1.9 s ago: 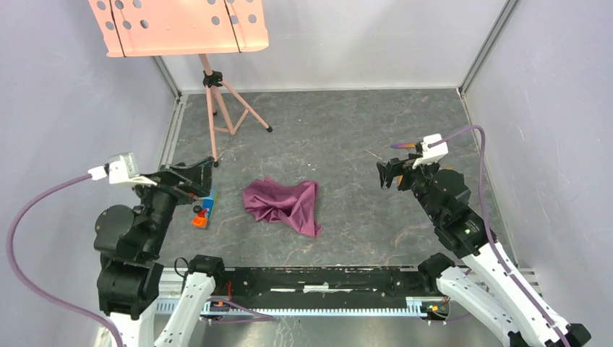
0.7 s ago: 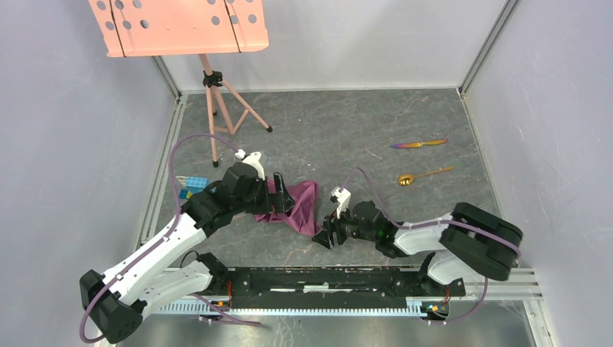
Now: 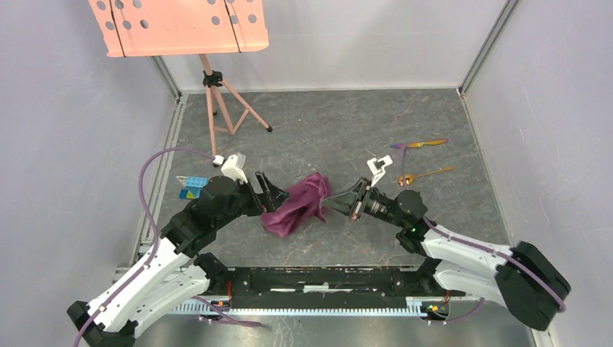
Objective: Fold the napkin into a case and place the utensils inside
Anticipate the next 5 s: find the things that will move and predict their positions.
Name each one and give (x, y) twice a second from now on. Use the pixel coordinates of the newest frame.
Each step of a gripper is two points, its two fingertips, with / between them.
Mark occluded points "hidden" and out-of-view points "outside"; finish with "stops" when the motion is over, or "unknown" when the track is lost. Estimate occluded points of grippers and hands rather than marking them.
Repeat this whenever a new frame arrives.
purple cloth napkin: (296, 203) (348, 197) (329, 174) (334, 174) (332, 173) (294, 176) (251, 183) (295, 189) (313, 191) stops
robot's left gripper: (268, 198)/(289, 194) (305, 204)/(323, 212) (321, 188)/(333, 193) (292, 179)/(316, 183) (298, 165)/(298, 165) (226, 127)/(226, 127) (265, 111)/(265, 111) (301, 129)/(301, 129) (309, 136)/(309, 136) stops
robot's right gripper: (321, 199)/(321, 199) (337, 143)/(337, 143) (343, 120)/(343, 120) (344, 114)/(344, 114) (342, 124)/(342, 124) (389, 150)/(389, 150) (348, 120)/(349, 119) (335, 195)/(355, 182) (332, 192)/(344, 186) (331, 191)/(345, 182) (325, 187)/(336, 179)

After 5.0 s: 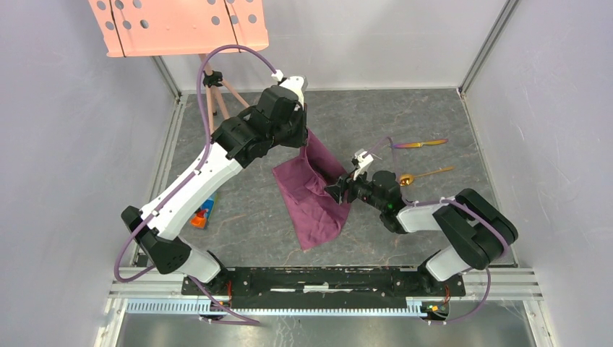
purple cloth napkin: (313, 191) (304, 187) (301, 186) (307, 189) (312, 193) (314, 195) (326, 195) (339, 196) stops
robot's left gripper: (308, 134)/(308, 134) (294, 128)/(294, 128) (205, 143)/(205, 143) (246, 104)/(246, 104) (255, 136)/(268, 138) (261, 170)/(284, 169) (282, 190)/(302, 187) (272, 182)/(292, 172) (267, 163)/(276, 157) (249, 139)/(261, 133) (261, 162)/(282, 155)
robot's right gripper: (324, 187)/(335, 179) (324, 183)/(324, 183) (318, 173)/(318, 173) (342, 115)/(342, 115) (339, 118)/(351, 111) (344, 183)/(359, 177) (357, 200)/(367, 198) (363, 194)/(378, 189) (353, 197)/(366, 190) (336, 206)/(349, 199) (310, 206)/(322, 199)

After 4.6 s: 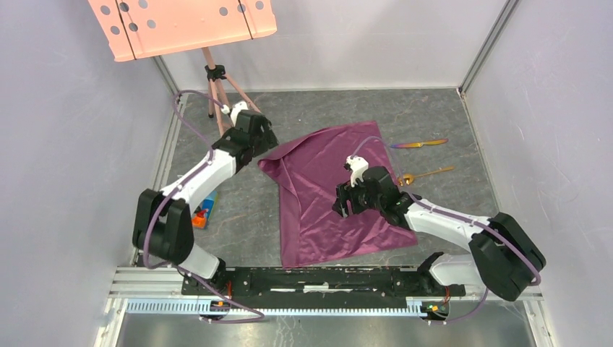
purple cloth napkin: (339, 196) (339, 196) (339, 196) (337, 196) (329, 196) (329, 195) (328, 194) (319, 188) stops
robot's left gripper: (256, 149)/(274, 140) (260, 166)/(282, 159) (267, 155)/(270, 153) (261, 135)/(265, 134) (229, 132)/(253, 124) (244, 160)/(268, 152) (277, 185)/(298, 176) (267, 167)/(287, 156) (272, 171)/(293, 161) (271, 199)/(293, 191) (268, 204)/(290, 196)
robot's right gripper: (332, 207)/(347, 198) (303, 206)/(314, 200) (291, 198)/(301, 193) (281, 197)/(281, 197) (252, 192)/(253, 192) (279, 184)/(296, 177) (355, 200)/(379, 193) (361, 199)/(386, 193) (384, 235)/(401, 240) (386, 241)/(400, 248) (386, 238)/(399, 247)

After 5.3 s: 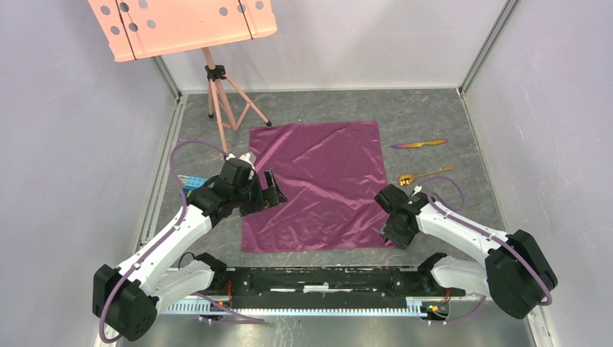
purple cloth napkin: (319, 188) (318, 188) (318, 188) (317, 188) (317, 188) (315, 187) (306, 179) (294, 184) (300, 201) (321, 189) (323, 178)
robot's left gripper: (263, 207)/(286, 200) (256, 222)/(281, 215) (247, 240)/(260, 229) (239, 252)/(249, 242) (240, 253)/(250, 243) (243, 247)/(247, 242) (245, 226)/(245, 226) (192, 171)/(192, 171) (217, 122)/(217, 122) (242, 125)/(242, 125) (255, 139)/(255, 139)
robot's right gripper: (387, 239)/(396, 246) (391, 239)/(391, 239) (388, 233)/(388, 233) (388, 231)/(388, 231) (388, 231)/(388, 231) (388, 232)/(388, 232) (386, 222)/(386, 222) (393, 169)/(393, 169) (408, 132)/(408, 132) (390, 118)/(390, 118) (378, 130)/(378, 130)

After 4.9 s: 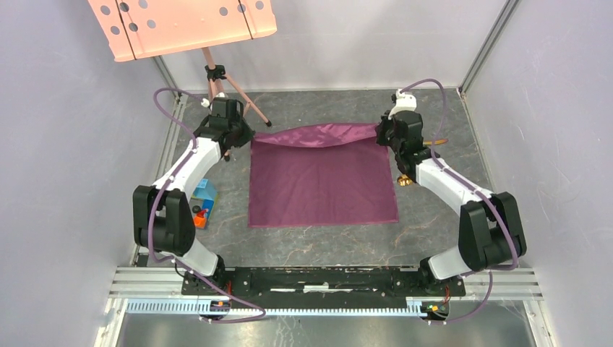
purple cloth napkin: (323, 176) (322, 187) (322, 190) stops
robot's left gripper: (254, 136)/(254, 136) (260, 183)/(260, 183) (258, 196)/(258, 196) (253, 207)/(253, 207) (252, 215)/(252, 215) (253, 216)/(253, 216) (252, 220)/(252, 220) (252, 220)/(252, 220) (252, 220)/(252, 220) (252, 221)/(252, 220) (249, 202)/(264, 189)
robot's right gripper: (379, 127)/(379, 127) (384, 181)/(384, 181) (388, 194)/(388, 194) (389, 209)/(389, 209) (390, 213)/(390, 213) (391, 218)/(391, 218) (390, 216)/(390, 216) (390, 215)/(390, 215) (390, 214)/(390, 214) (390, 213)/(390, 213) (373, 186)/(395, 183)

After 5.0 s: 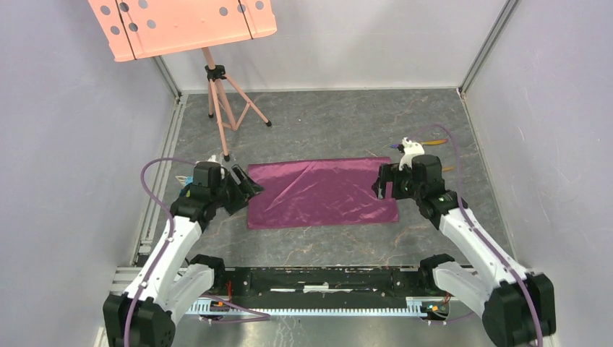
robot's left gripper: (249, 202)/(264, 190) (262, 176)/(276, 164) (252, 172)/(268, 158) (267, 152)/(285, 139) (264, 165)/(283, 153) (286, 153)/(305, 145) (290, 175)/(308, 172) (291, 180)/(307, 179) (287, 183)/(304, 183) (285, 186)/(302, 186) (282, 186)/(299, 186)
robot's right gripper: (373, 186)/(396, 183) (361, 166)/(378, 166) (366, 163)/(382, 164) (358, 153)/(374, 152) (362, 159)/(380, 160) (387, 172)/(406, 172) (388, 187)/(404, 185) (385, 189)/(397, 187) (388, 188)/(392, 187) (391, 181)/(391, 181) (383, 175)/(383, 175)

